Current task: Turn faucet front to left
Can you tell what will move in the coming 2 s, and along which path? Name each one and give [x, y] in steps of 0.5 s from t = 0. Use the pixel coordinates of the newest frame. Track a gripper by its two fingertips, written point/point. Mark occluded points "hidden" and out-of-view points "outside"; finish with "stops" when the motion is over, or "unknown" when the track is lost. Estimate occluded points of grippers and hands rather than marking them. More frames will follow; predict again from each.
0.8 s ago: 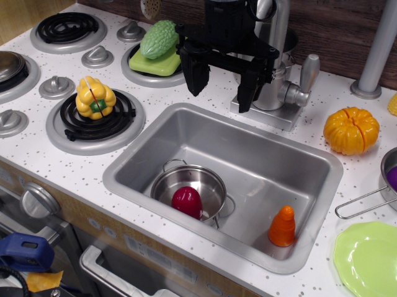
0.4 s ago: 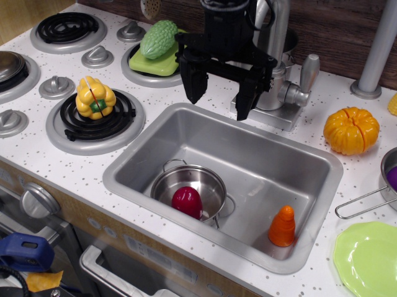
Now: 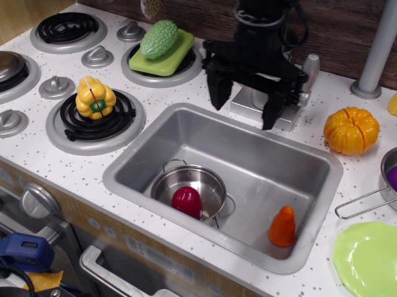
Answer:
silver curved faucet spout: [261, 33] [259, 32] [256, 30] [252, 28] [248, 26]
black robot gripper: [218, 110]/[266, 129] [225, 99]/[272, 120] [233, 89]/[279, 110] [230, 75]/[272, 96] [218, 61]/[256, 81]

